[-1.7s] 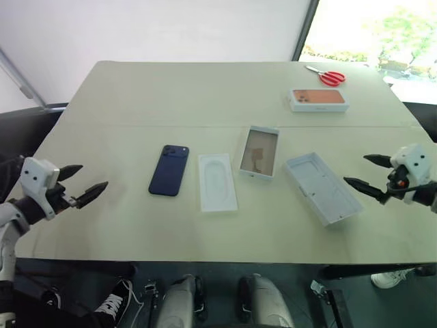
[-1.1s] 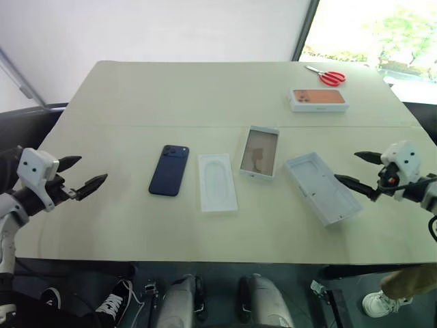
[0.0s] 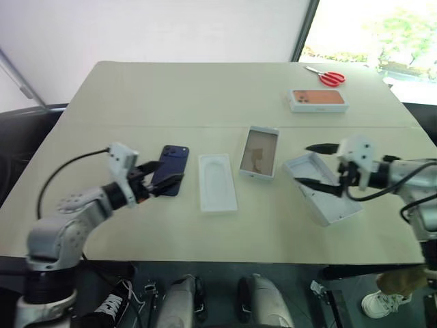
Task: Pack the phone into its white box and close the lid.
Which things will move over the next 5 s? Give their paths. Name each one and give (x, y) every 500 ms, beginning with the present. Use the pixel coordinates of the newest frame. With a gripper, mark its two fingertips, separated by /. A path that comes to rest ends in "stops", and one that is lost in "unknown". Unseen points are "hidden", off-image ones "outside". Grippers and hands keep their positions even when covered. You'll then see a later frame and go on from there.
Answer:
white moulded insert tray: (217, 182) (219, 182) (220, 182) (224, 183) (228, 179) (223, 171) (208, 160) (196, 152) (196, 146) (200, 145) (215, 152)
white box base with brown interior: (259, 153) (261, 154) (263, 154) (265, 154) (265, 154) (264, 154) (262, 154) (261, 155) (251, 162) (239, 171) (238, 173)
left gripper: (163, 163)/(184, 174) (187, 168)/(200, 175) (212, 173)/(216, 175) (216, 178)/(218, 180) (214, 180)/(216, 181) (208, 175)/(209, 176) (193, 165)/(194, 167) (181, 157)/(182, 159) (181, 153)/(182, 155) (184, 152)/(186, 154) (198, 157)/(200, 159)
right gripper: (305, 148)/(294, 178) (296, 151)/(285, 181) (287, 153)/(277, 183) (285, 152)/(274, 182) (285, 152)/(274, 182) (283, 153)/(273, 183) (271, 157)/(261, 184) (254, 167)/(247, 183) (246, 183)/(243, 187) (236, 188)/(234, 201) (263, 168)/(258, 186)

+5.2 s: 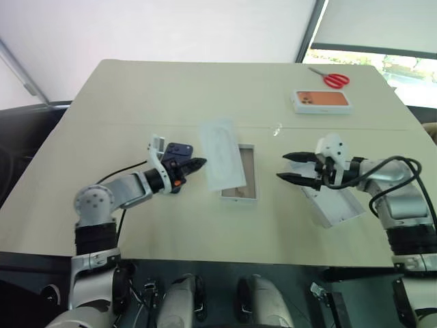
white moulded insert tray: (223, 155) (235, 163) (237, 171) stops
left gripper: (206, 159)/(207, 161) (219, 164)/(220, 166) (224, 160)/(227, 162) (196, 149)/(200, 151) (168, 154)/(184, 163) (170, 154)/(187, 162) (169, 154)/(186, 161) (167, 153)/(184, 160) (165, 154)/(180, 160) (167, 157)/(174, 162) (169, 160)/(168, 164)
right gripper: (282, 156)/(276, 174) (284, 154)/(276, 171) (278, 154)/(270, 171) (246, 164)/(244, 169) (227, 175)/(227, 177) (227, 167)/(226, 169) (230, 183)/(229, 185) (228, 175)/(227, 177) (225, 168)/(225, 170) (209, 168)/(208, 170) (192, 169)/(192, 171)

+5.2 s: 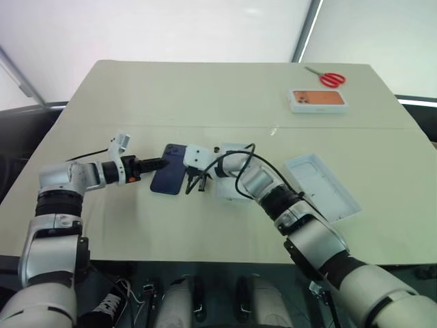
dark blue phone: (171, 169) (174, 169) (174, 168) (172, 168) (169, 168) (167, 161) (172, 142) (176, 149) (178, 147) (175, 137) (193, 148)
white moulded insert tray: (236, 171) (237, 171) (237, 171) (235, 171) (234, 170) (234, 170) (234, 170) (237, 169) (228, 166) (209, 166) (209, 166)
white box base with brown interior: (236, 173) (237, 173) (237, 173) (235, 173) (234, 172) (234, 172) (234, 172) (237, 171) (228, 168) (209, 167) (209, 168)
left gripper: (169, 161)/(166, 165) (171, 161)/(168, 165) (180, 160)/(176, 165) (180, 164)/(176, 168) (173, 169)/(171, 173) (172, 162)/(169, 166) (176, 145)/(173, 149) (180, 150)/(178, 154) (182, 150)/(179, 154) (179, 139)/(176, 143) (198, 150)/(195, 154)
right gripper: (186, 169)/(185, 172) (189, 168)/(188, 171) (188, 169)/(188, 171) (187, 169)/(186, 172) (185, 166)/(184, 169) (193, 158)/(191, 164) (231, 184)/(230, 199) (230, 186)/(229, 199) (226, 185)/(224, 193) (205, 185)/(202, 197) (232, 178)/(228, 199)

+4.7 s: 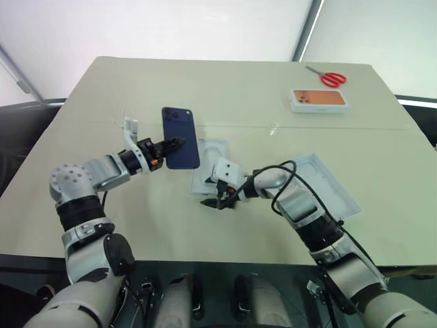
dark blue phone: (180, 138) (202, 154) (210, 161) (211, 163) (211, 165) (214, 166) (235, 168) (266, 170) (275, 171) (273, 170) (268, 169)
white moulded insert tray: (210, 166) (208, 166) (211, 166) (211, 166) (211, 166) (214, 167) (235, 169) (266, 171) (275, 172) (273, 171) (268, 169)
white box base with brown interior: (210, 167) (208, 168) (210, 167) (210, 167) (210, 167) (214, 168) (235, 170) (267, 172) (275, 172) (273, 172) (268, 171)
white box lid with blue phone picture: (322, 189) (320, 189) (322, 189) (322, 189) (322, 189) (323, 190) (328, 192) (336, 195) (337, 195) (335, 194) (333, 189)
left gripper: (185, 140)/(182, 144) (206, 156)/(203, 161) (212, 153)/(207, 158) (200, 150)/(198, 154) (188, 147)/(189, 149) (191, 161)/(191, 164) (216, 168)/(217, 171) (247, 171)/(248, 174) (256, 170)/(257, 172) (254, 168)/(255, 171) (245, 163)/(246, 165)
right gripper: (205, 181)/(199, 202) (251, 176)/(247, 196) (245, 167)/(239, 187) (243, 166)/(238, 181) (241, 165)/(237, 175) (237, 168)/(236, 170) (253, 170)/(252, 173) (284, 172)/(284, 175) (293, 173)/(293, 176) (291, 173)/(291, 176) (286, 169)/(286, 171)

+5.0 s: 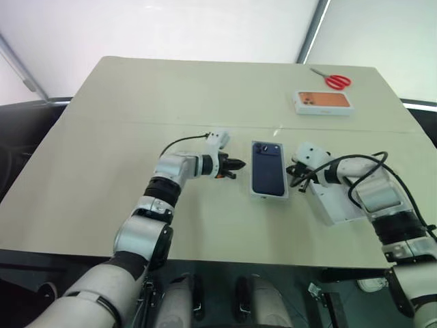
white box lid with blue phone picture: (333, 189) (337, 186) (340, 184) (341, 184) (341, 184) (337, 179) (310, 152) (254, 144) (234, 148) (243, 153) (259, 160)
left gripper: (245, 163)/(246, 165) (227, 158)/(228, 160) (203, 151)/(212, 162) (196, 148)/(209, 172) (201, 151)/(212, 181) (202, 151)/(214, 180) (199, 145)/(214, 170) (192, 140)/(206, 154) (201, 144)/(208, 149) (222, 150)/(227, 153) (244, 155)/(247, 157)
right gripper: (286, 169)/(286, 171) (290, 162)/(290, 164) (303, 153)/(294, 165) (312, 171)/(300, 179) (311, 184)/(305, 186) (310, 178)/(308, 181) (294, 150)/(292, 154) (246, 140)/(244, 142) (236, 138)/(235, 140) (261, 132)/(261, 135) (284, 133)/(288, 139)

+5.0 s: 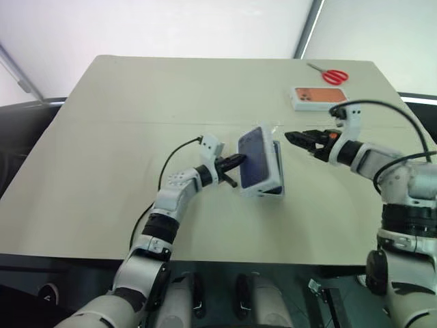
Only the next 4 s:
white box base with brown interior: (266, 169) (268, 170) (270, 171) (273, 172) (274, 172) (274, 172) (274, 172) hidden hidden
white box lid with blue phone picture: (259, 160) (260, 162) (262, 164) (265, 166) (268, 167) (272, 167) (274, 168) (269, 169) (269, 169)
left gripper: (244, 155)/(247, 157) (243, 157)/(245, 159) (242, 159)/(244, 161) (244, 160)/(245, 162) (250, 152)/(252, 154) (257, 145)/(259, 147) (266, 148)/(268, 150) (258, 169)/(262, 175) (204, 150)/(216, 165)
right gripper: (284, 133)/(288, 139) (284, 142)/(286, 147) (284, 151)/(285, 155) (285, 157)/(285, 160) (284, 152)/(284, 155) (282, 147)/(283, 150) (280, 149)/(281, 152) (276, 167)/(274, 174) (283, 151)/(274, 171)

